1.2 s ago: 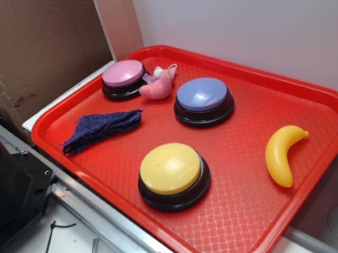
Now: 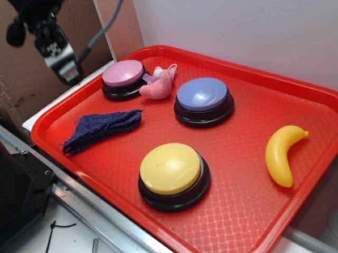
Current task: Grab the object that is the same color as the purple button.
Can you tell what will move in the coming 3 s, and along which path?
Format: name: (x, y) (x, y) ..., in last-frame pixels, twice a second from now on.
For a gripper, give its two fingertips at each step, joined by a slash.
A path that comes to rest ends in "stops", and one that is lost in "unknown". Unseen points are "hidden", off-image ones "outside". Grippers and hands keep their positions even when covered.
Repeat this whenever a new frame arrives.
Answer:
dark blue cloth: (100, 130) (100, 130) (100, 130) (100, 130) (102, 111) (104, 88) (106, 64)
robot's right gripper: (71, 49)/(84, 72) (94, 81)/(100, 107) (106, 102)/(112, 127) (109, 115)/(117, 140) (112, 117)/(119, 136) (106, 112)/(115, 126) (114, 64)/(129, 71)

